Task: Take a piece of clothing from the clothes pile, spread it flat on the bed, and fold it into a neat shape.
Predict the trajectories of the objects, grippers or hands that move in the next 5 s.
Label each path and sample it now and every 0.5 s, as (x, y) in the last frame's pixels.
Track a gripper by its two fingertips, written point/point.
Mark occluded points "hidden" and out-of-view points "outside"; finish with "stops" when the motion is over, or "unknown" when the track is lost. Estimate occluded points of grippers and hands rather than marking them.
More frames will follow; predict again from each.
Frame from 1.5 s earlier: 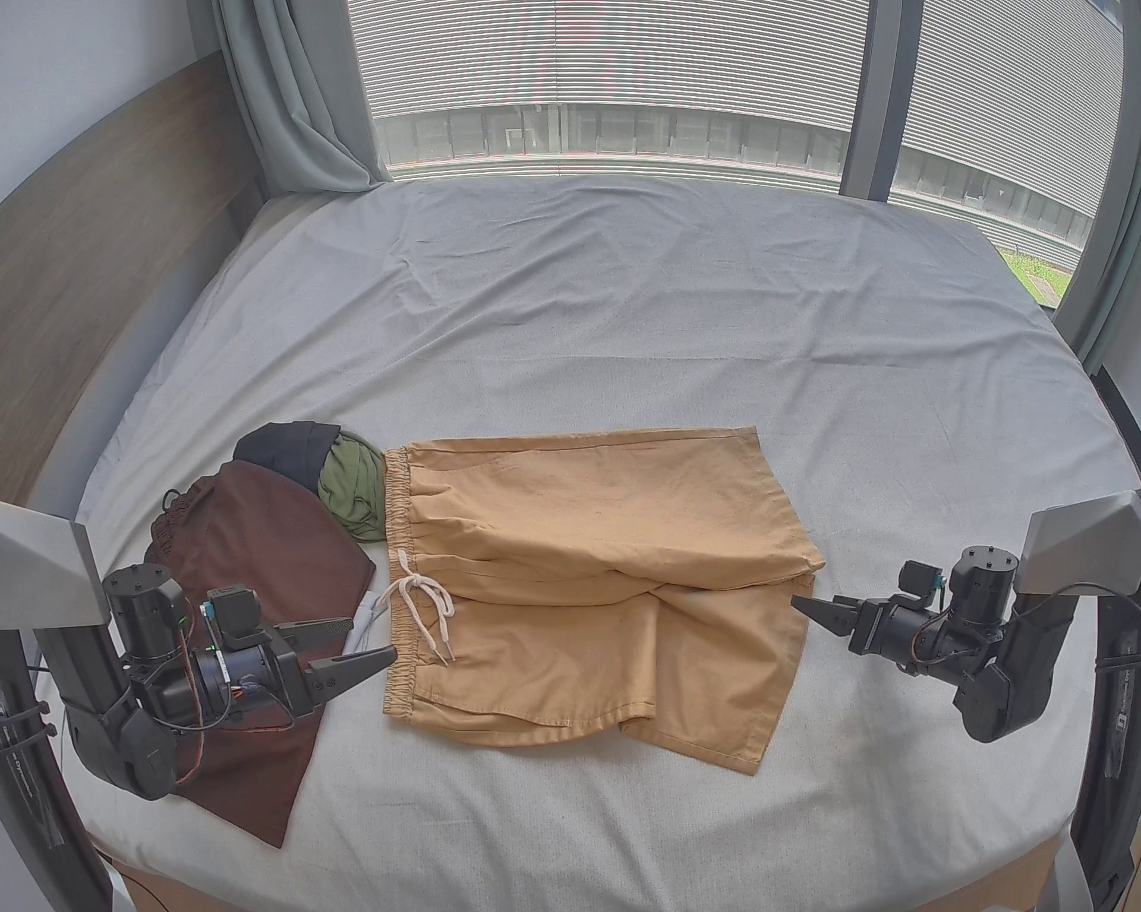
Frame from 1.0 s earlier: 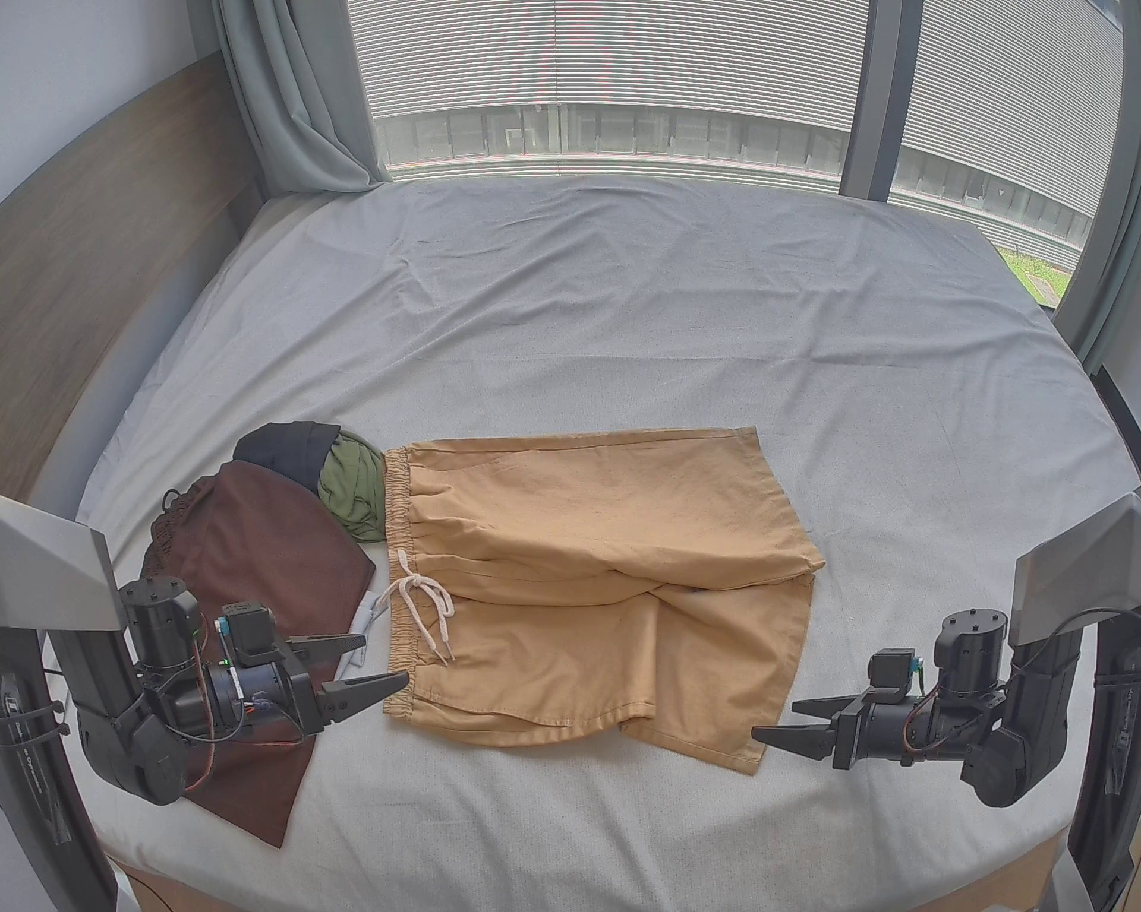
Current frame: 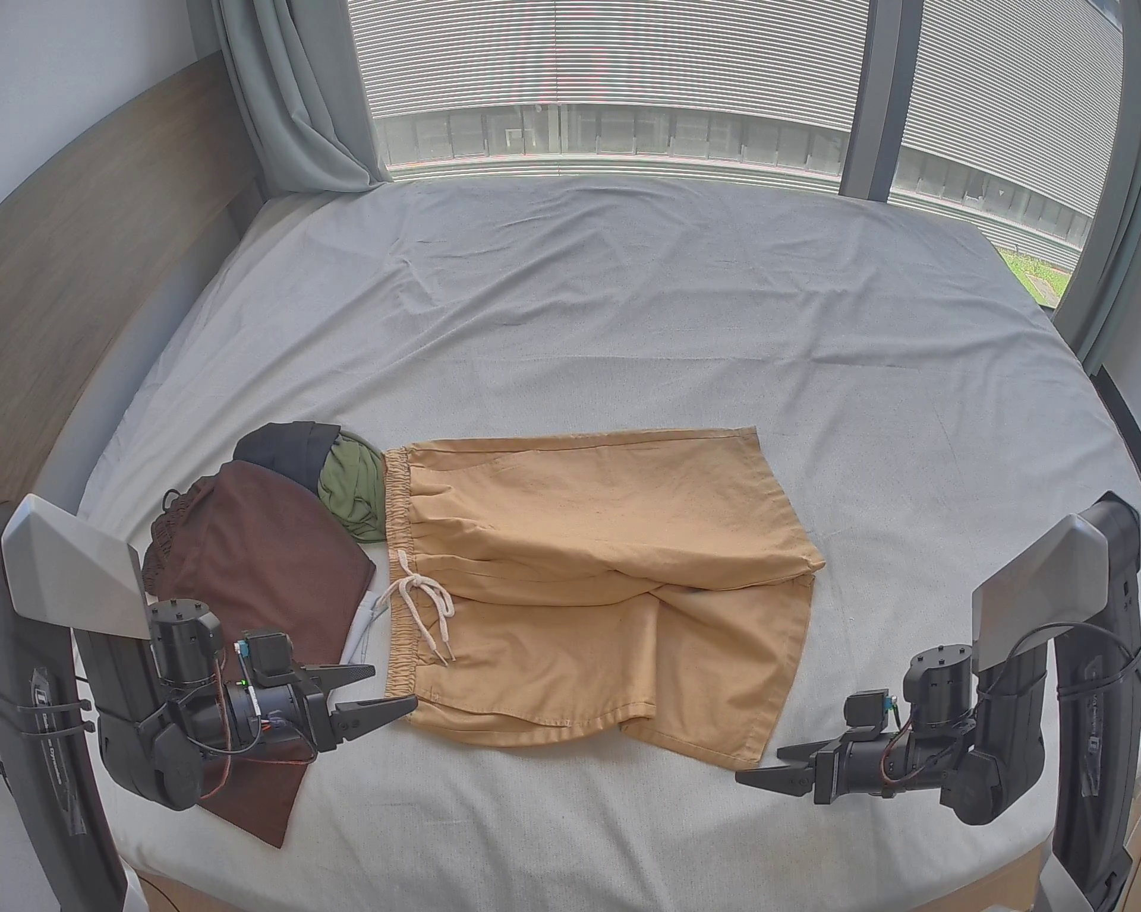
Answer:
tan drawstring shorts: (599, 590) (599, 590) (599, 590) (600, 589) (600, 588) (601, 588) (602, 589) (603, 590) (605, 607) (607, 619) (608, 623)
robot's left gripper: (375, 671)/(415, 703) (374, 669)/(414, 701) (375, 670)/(415, 701) (382, 675)/(422, 705) (389, 683)/(429, 709) (384, 694)/(423, 717) (396, 698)/(436, 711) (415, 707)/(419, 708) (396, 713)/(399, 714) (391, 733)/(394, 734) (391, 745)/(395, 746)
robot's right gripper: (738, 773)/(779, 752) (709, 763)/(749, 751) (730, 752)/(732, 751) (764, 746)/(766, 745) (784, 729)/(786, 728) (782, 728)/(784, 727) (782, 728)/(784, 727) (787, 736)/(790, 734) (815, 766)/(817, 765) (821, 779)/(824, 777) (821, 785)/(824, 783)

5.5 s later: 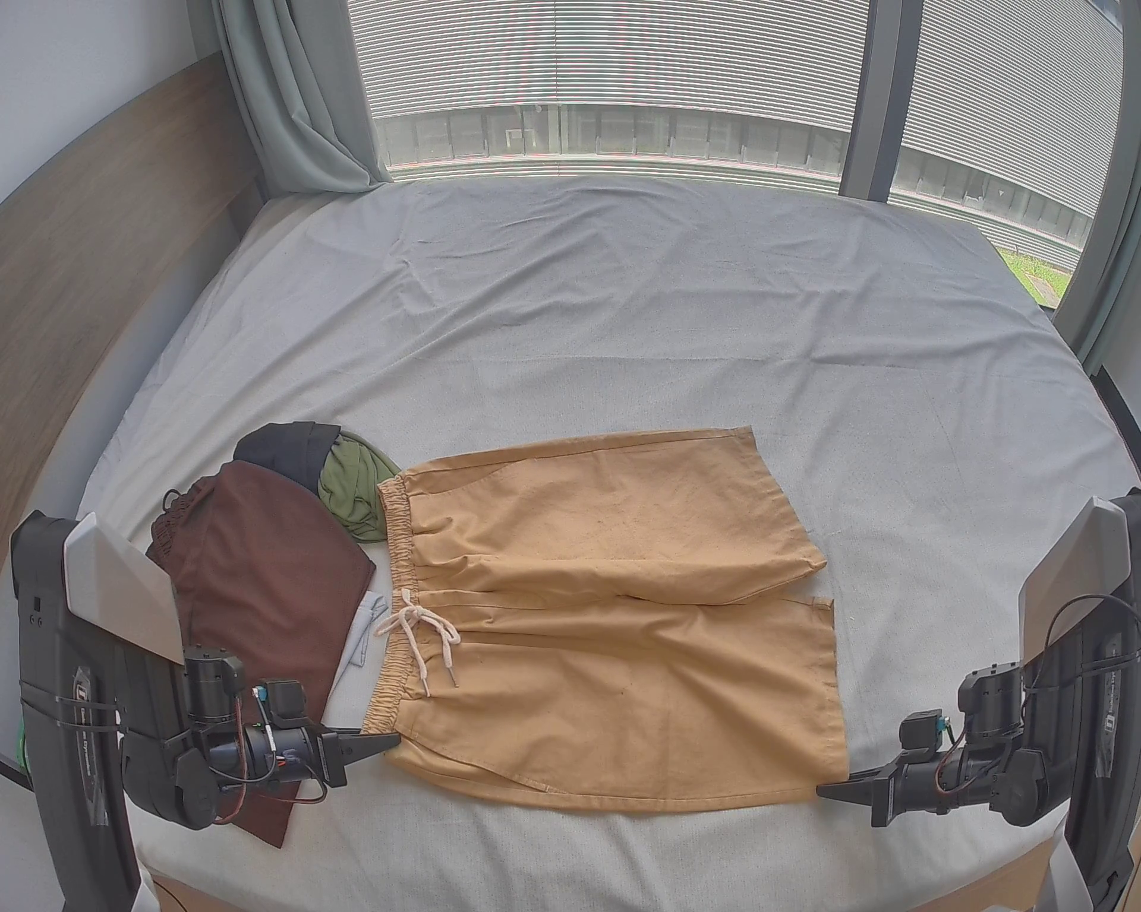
tan drawstring shorts: (608, 625) (608, 625) (608, 625) (608, 625) (608, 625) (608, 632) (609, 629) (610, 623) (610, 609) (612, 598) (613, 578)
robot's left gripper: (389, 736)/(397, 739) (375, 726)/(417, 745) (392, 737)/(398, 740) (394, 738)/(398, 740) (396, 739)/(399, 740) (386, 757)/(389, 759) (390, 761)/(393, 764) (384, 702)/(387, 704) (382, 662)/(384, 663) (374, 631)/(376, 632) (367, 601)/(369, 601)
robot's right gripper: (819, 787)/(825, 783) (797, 800)/(835, 768) (794, 793)/(832, 760) (793, 795)/(831, 763) (815, 785)/(817, 783) (816, 792)/(818, 790) (812, 789)/(814, 787) (818, 755)/(819, 752) (835, 699)/(836, 696) (850, 681)/(850, 678) (858, 674)/(859, 670)

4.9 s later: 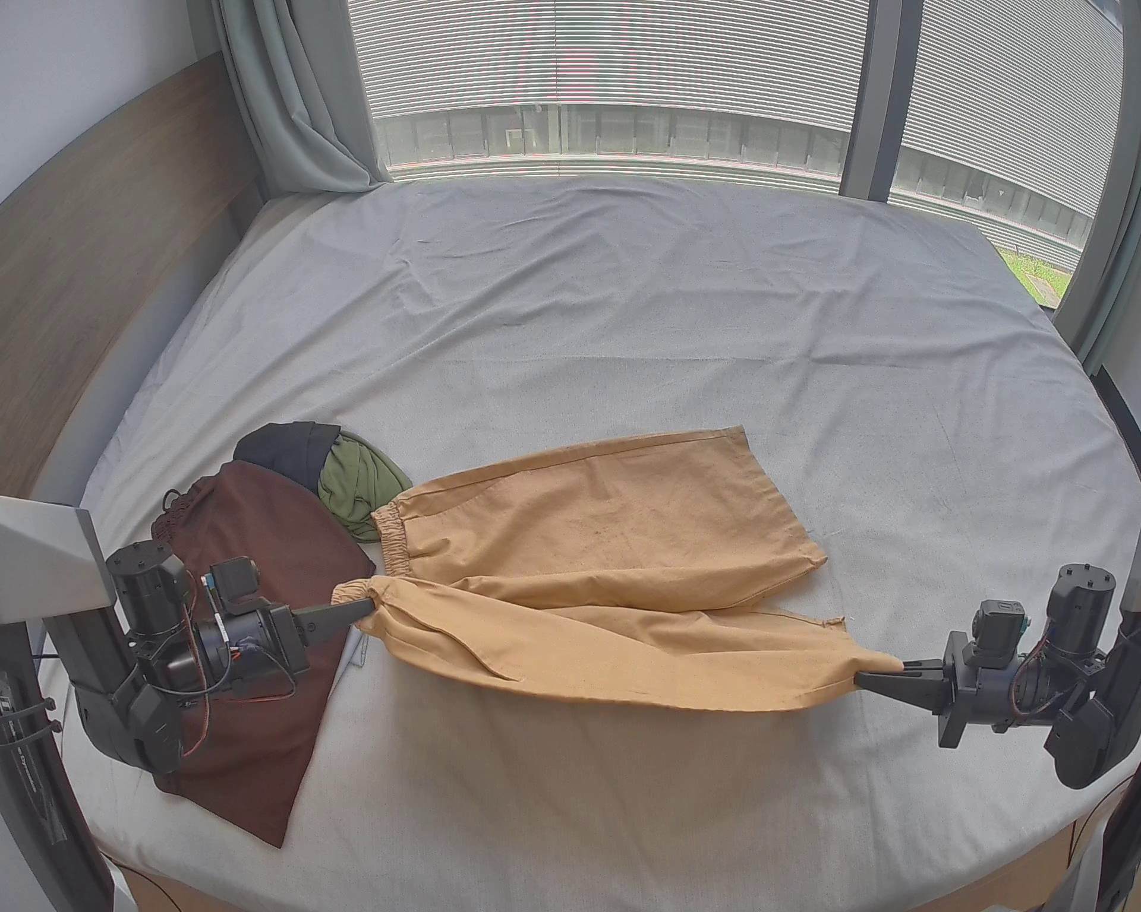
tan drawstring shorts: (613, 581) (613, 566) (610, 550) (613, 549) (614, 544) (615, 540) (617, 533) (613, 533) (605, 522) stops
robot's left gripper: (368, 605)/(370, 606) (364, 593)/(366, 593) (358, 577)/(361, 577) (357, 568)/(360, 568) (362, 560)/(365, 560) (360, 537)/(362, 535) (366, 516)/(369, 514) (380, 512)/(383, 510) (372, 489)/(375, 486) (377, 496)/(380, 494) (382, 500)/(385, 498)
robot's right gripper: (857, 675)/(858, 672) (865, 660)/(866, 657) (869, 611)/(869, 608) (865, 564)/(865, 562) (863, 505)/(864, 504) (852, 463)/(852, 462) (836, 427)/(836, 427) (820, 425)/(821, 425) (800, 412)/(801, 412) (790, 416)/(791, 416) (781, 418)/(782, 418)

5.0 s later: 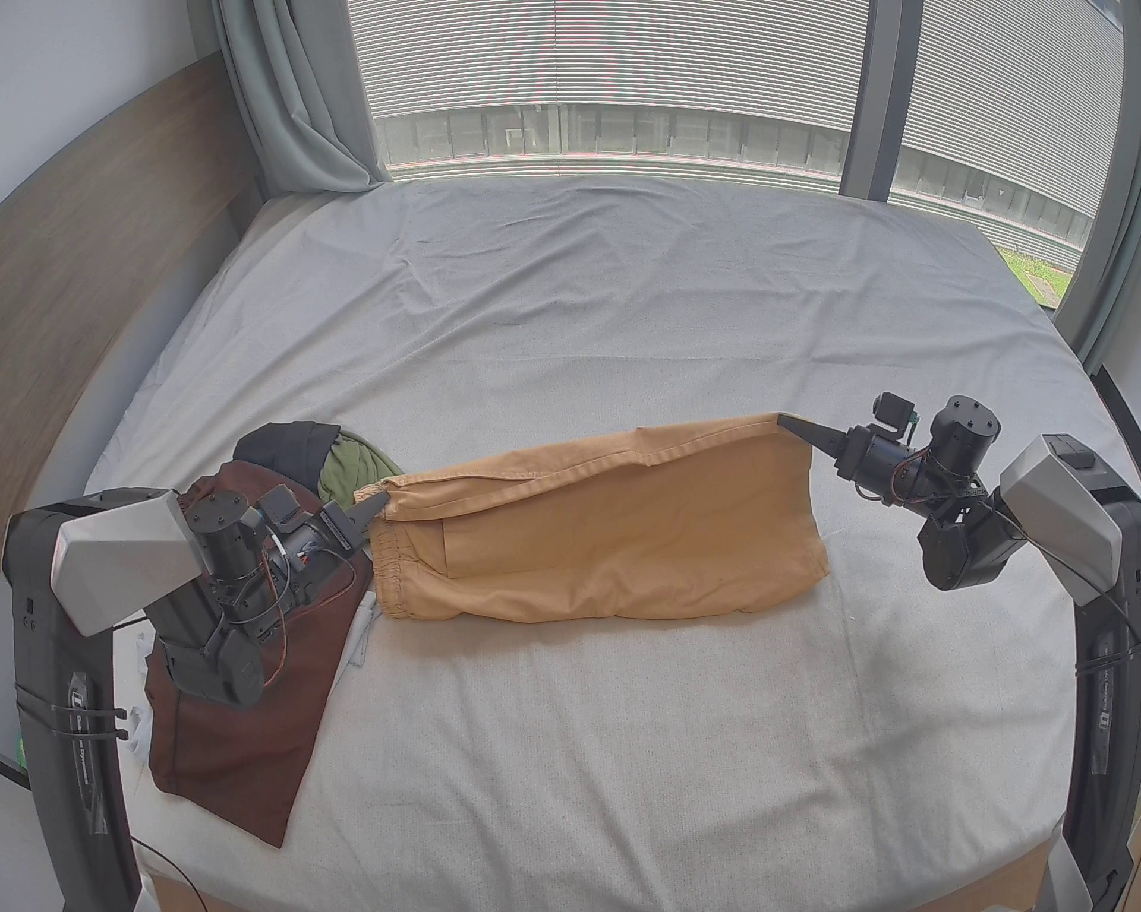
robot's left gripper: (382, 500)/(385, 498) (360, 512)/(394, 478) (361, 517)/(400, 488) (377, 526)/(419, 503) (398, 569)/(440, 549) (404, 603)/(447, 583) (388, 570)/(430, 548) (383, 555)/(424, 533) stops
robot's right gripper: (781, 418)/(782, 418) (773, 435)/(787, 440) (769, 492)/(790, 499) (754, 515)/(781, 523) (743, 546)/(772, 551) (736, 561)/(766, 565) (729, 602)/(761, 603) (702, 609)/(739, 609) (665, 574)/(704, 583) (677, 582)/(687, 585) (683, 595)/(686, 596)

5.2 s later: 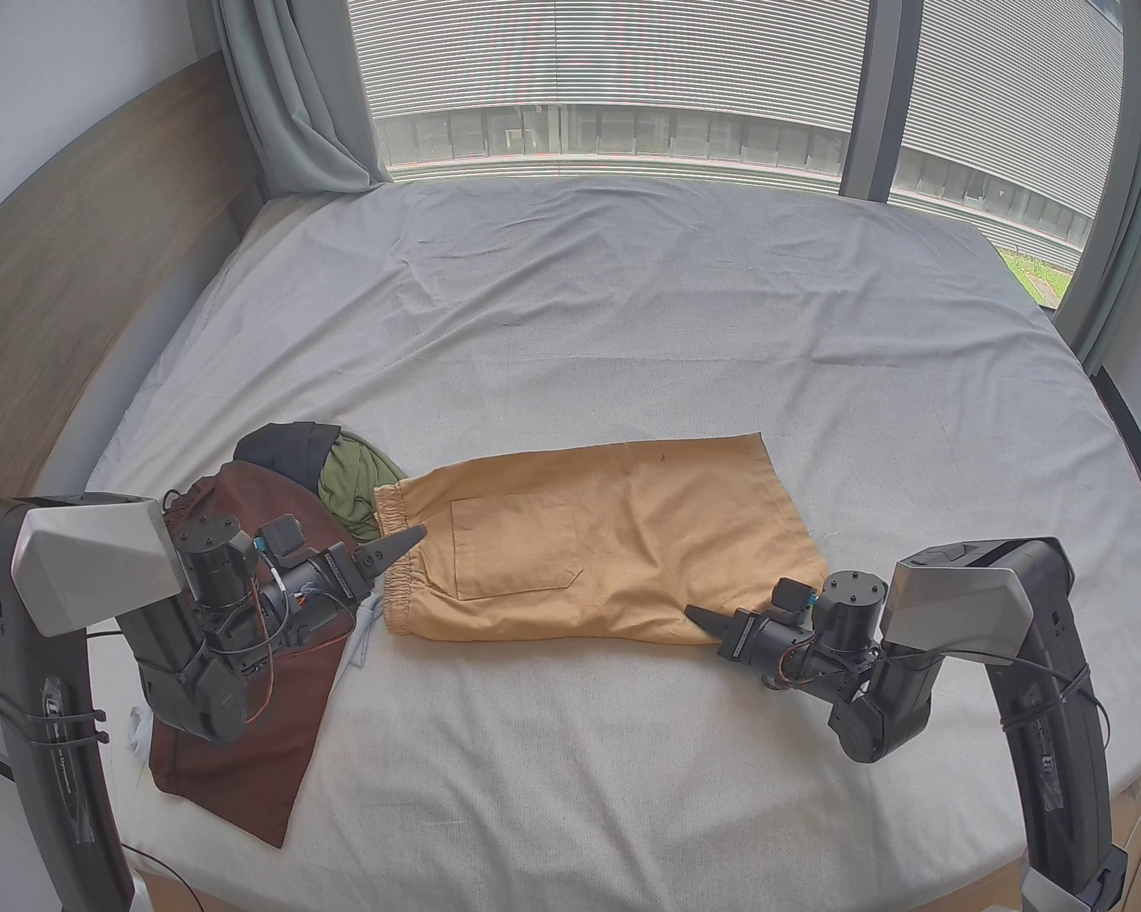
tan drawstring shorts: (604, 545) (632, 590) (653, 625) (658, 635) stops
robot's left gripper: (382, 553)/(423, 533) (384, 556)/(426, 535) (389, 546)/(431, 527) (393, 544)/(437, 527) (397, 549)/(439, 549) (397, 555)/(436, 553) (394, 550)/(433, 549) (389, 559)/(430, 560) (392, 593)/(432, 592) (398, 627)/(437, 623) (419, 664)/(459, 661)
robot's right gripper: (690, 609)/(692, 610) (717, 654)/(720, 655) (752, 704)/(755, 704) (734, 719)/(780, 717) (729, 793)/(778, 773) (731, 759)/(772, 731) (750, 707)/(779, 669) (774, 669)/(804, 637) (774, 671)/(803, 639) (772, 676)/(802, 645) (768, 686)/(798, 655)

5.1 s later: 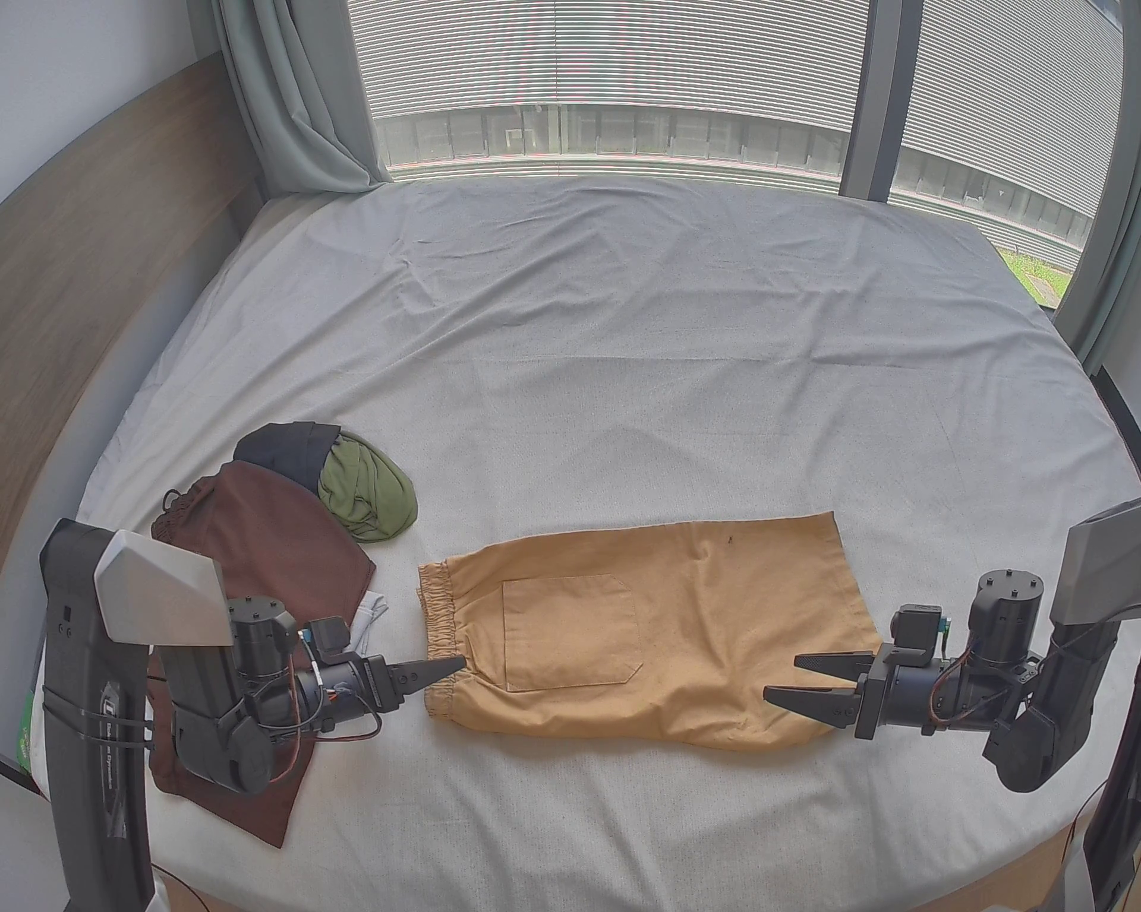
tan drawstring shorts: (658, 636) (658, 636) (656, 634) (655, 633) (648, 631) (628, 633) (604, 634) (579, 635) (559, 636) (566, 634) (581, 629)
robot's left gripper: (424, 667)/(464, 663) (445, 663)/(483, 645) (457, 654)/(499, 637) (468, 644)/(474, 641) (452, 628)/(458, 626) (433, 626)/(438, 624) (406, 618)/(411, 616) (381, 607)/(385, 605) (362, 603)/(365, 601) (377, 598)/(380, 597) (442, 580)/(446, 579)
robot's right gripper: (766, 689)/(797, 657) (762, 698)/(793, 666) (760, 700)/(792, 668) (760, 702)/(792, 671) (761, 703)/(792, 673) (760, 708)/(792, 677) (760, 708)/(792, 676) (760, 707)/(793, 676) (760, 707)/(792, 675) (758, 709)/(791, 677) (753, 715)/(785, 681)

